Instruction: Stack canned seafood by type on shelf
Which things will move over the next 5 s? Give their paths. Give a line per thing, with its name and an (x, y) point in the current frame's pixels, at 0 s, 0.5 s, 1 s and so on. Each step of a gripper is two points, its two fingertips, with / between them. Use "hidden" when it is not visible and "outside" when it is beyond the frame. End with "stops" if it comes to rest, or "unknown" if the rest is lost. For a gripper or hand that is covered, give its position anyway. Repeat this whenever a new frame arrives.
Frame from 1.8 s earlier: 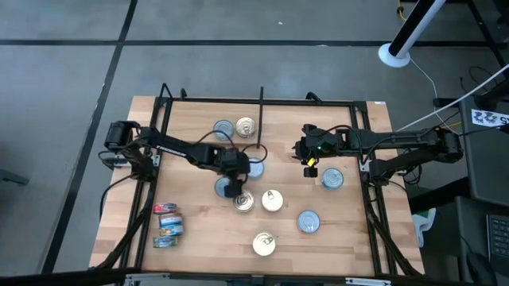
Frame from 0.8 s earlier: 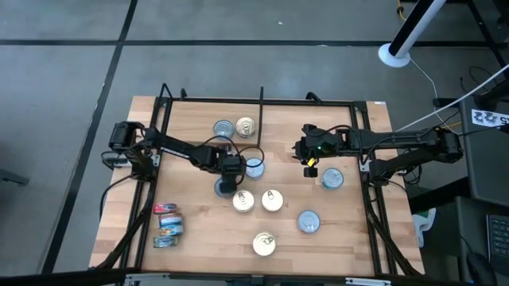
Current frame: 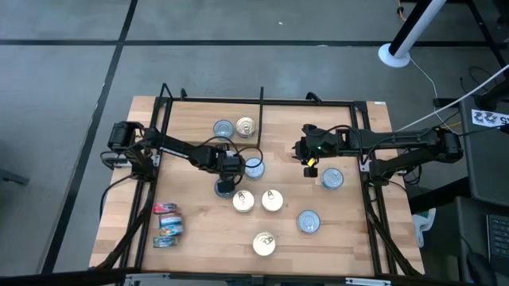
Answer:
silver-blue lid can: hidden hidden hidden hidden hidden hidden hidden (197, 137) (198, 131) hidden (207, 128)
robot's left gripper: (231, 169)/(231, 170) (231, 170)/(231, 170) (231, 170)/(231, 170) (229, 168)/(229, 168) (227, 168)/(227, 168) (227, 167)/(227, 167) (220, 161)/(220, 161) (206, 150)/(206, 150) (201, 136)/(201, 136) (206, 134)/(206, 134) (211, 135)/(211, 135)

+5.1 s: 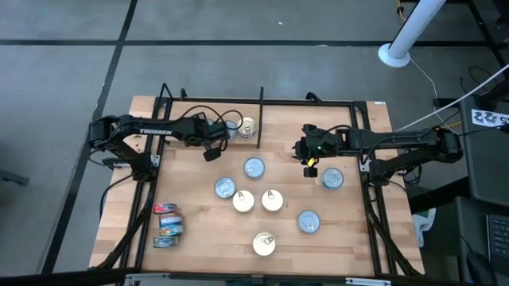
silver-blue lid can: (225, 188) (225, 188) (225, 188) (225, 188) (225, 188) (225, 188) (226, 188) (227, 186) (226, 178) (223, 171) (218, 169)
robot's left gripper: (211, 135)/(211, 136) (210, 132)/(212, 137) (212, 137)/(215, 145) (223, 178)/(224, 185) (222, 195)/(221, 202) (220, 192)/(219, 199) (223, 192)/(222, 199) (223, 193)/(223, 199) (224, 186)/(224, 189) (223, 181)/(223, 182) (219, 180)/(219, 180)

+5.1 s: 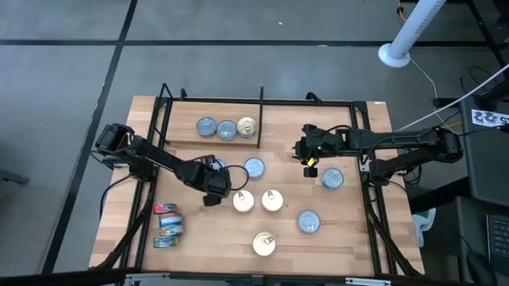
silver-blue lid can: (217, 169) (212, 168) (206, 163) (200, 158) (188, 145) (182, 133) hidden hidden hidden hidden hidden
robot's left gripper: (218, 179)/(218, 179) (215, 177)/(215, 177) (213, 174)/(213, 174) (204, 167)/(204, 167) (186, 152)/(186, 152) (185, 143)/(185, 143) (183, 137)/(183, 137) (185, 134)/(185, 134) (185, 132)/(187, 134) (188, 127)/(191, 132) (220, 135)/(222, 140)

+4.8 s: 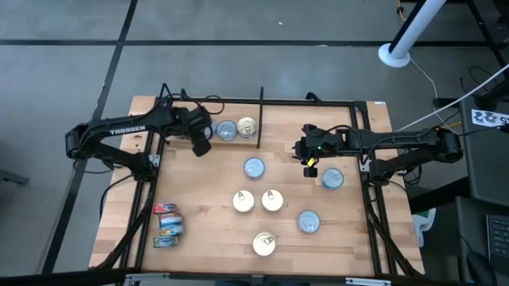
robot's left gripper: (201, 132)/(204, 137) (238, 137)/(239, 143) (242, 145)/(242, 151) (242, 148)/(243, 154) (242, 149)/(243, 155) (243, 148)/(243, 154) (243, 148)/(243, 154) (243, 148)/(243, 154) (243, 148)/(243, 154) (245, 155)/(245, 161) (244, 154)/(245, 160)
robot's right gripper: (293, 156)/(293, 149) (289, 155)/(289, 148) (276, 153)/(277, 145) (270, 149)/(272, 140) (270, 169)/(265, 159) (269, 173)/(264, 166) (266, 174)/(261, 168) (266, 173)/(262, 168) (264, 169)/(263, 169) (260, 167)/(260, 167) (256, 166)/(256, 166)

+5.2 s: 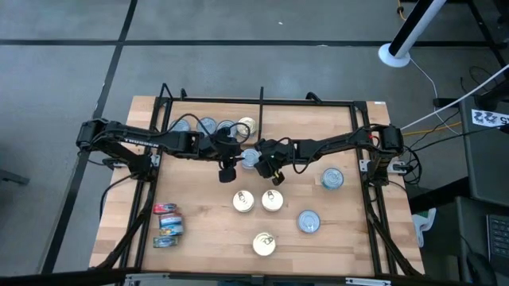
silver-blue lid can: (251, 159) (250, 158) (247, 157) (242, 154) (236, 151) (231, 143) (226, 135) (227, 126) stops
robot's left gripper: (244, 152)/(244, 158) (241, 148)/(241, 162) (234, 151)/(231, 164) (231, 144)/(229, 157) (218, 142)/(215, 155) (211, 142)/(210, 155) (211, 142)/(209, 155) (203, 142)/(202, 155) stops
robot's right gripper: (256, 165)/(256, 165) (255, 165)/(255, 165) (252, 166)/(252, 166) (246, 162)/(246, 162) (242, 156)/(242, 156) (239, 144)/(239, 144) (230, 143)/(230, 143) (232, 134)/(232, 134) stops

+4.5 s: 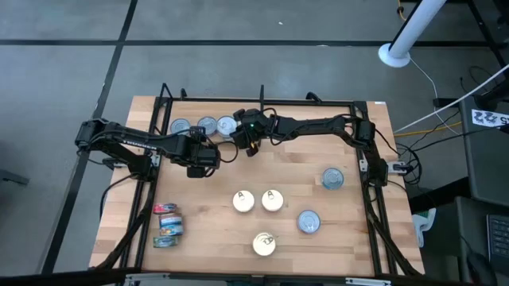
gold pull-tab can: (243, 201) (243, 201) (243, 201) (243, 201) (243, 201) (243, 201) (244, 201) (244, 200) (246, 196) (246, 182) (245, 171)
robot's left gripper: (204, 142)/(204, 155) (205, 142)/(204, 155) (204, 142)/(204, 155) (204, 142)/(204, 155) (208, 143)/(208, 156) (224, 156)/(224, 170) (243, 179)/(239, 194) (242, 204)/(234, 217) (241, 201)/(237, 209) (242, 190)/(241, 192) (243, 180)/(243, 180)
robot's right gripper: (232, 134)/(232, 134) (232, 133)/(232, 133) (232, 134)/(231, 130) (233, 133)/(232, 128) (233, 139)/(231, 133) (260, 150)/(258, 144) (286, 154)/(284, 148) (285, 167)/(284, 161) (276, 167)/(275, 161) (272, 166)/(271, 160) (269, 168)/(268, 162)

